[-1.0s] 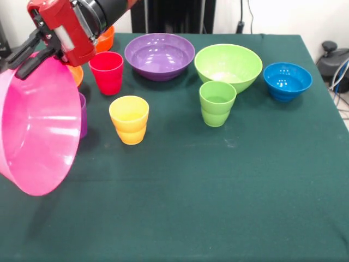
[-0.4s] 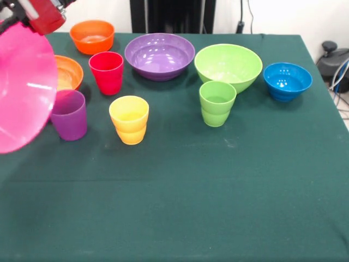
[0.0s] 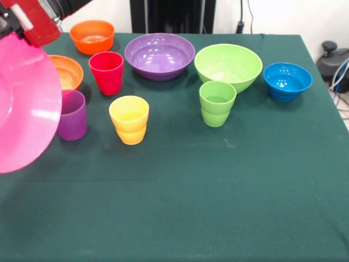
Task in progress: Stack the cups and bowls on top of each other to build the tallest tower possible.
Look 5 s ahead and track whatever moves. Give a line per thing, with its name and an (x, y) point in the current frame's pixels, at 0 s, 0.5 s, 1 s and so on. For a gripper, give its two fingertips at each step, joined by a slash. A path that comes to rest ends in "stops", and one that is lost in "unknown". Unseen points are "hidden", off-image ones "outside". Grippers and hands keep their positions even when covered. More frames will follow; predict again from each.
large pink bowl: (9, 105) (11, 123) (12, 154) (7, 183) (1, 201) (2, 205) (44, 210) (81, 216) (95, 219) (97, 228) (95, 231)
gripper: outside outside outside outside outside (29, 197)/(29, 197) (93, 215)/(93, 215) (148, 229)/(148, 229) (166, 235)/(166, 234) (176, 233)/(162, 230) (174, 230)/(158, 226)

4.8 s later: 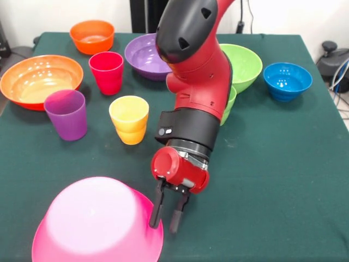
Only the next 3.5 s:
large pink bowl: (98, 231) (90, 230) (29, 221) (3, 219) (0, 221) hidden hidden hidden
gripper: (173, 231)/(158, 227) (167, 228)/(149, 224) (82, 220)/(57, 214) (14, 213)/outside outside outside outside outside

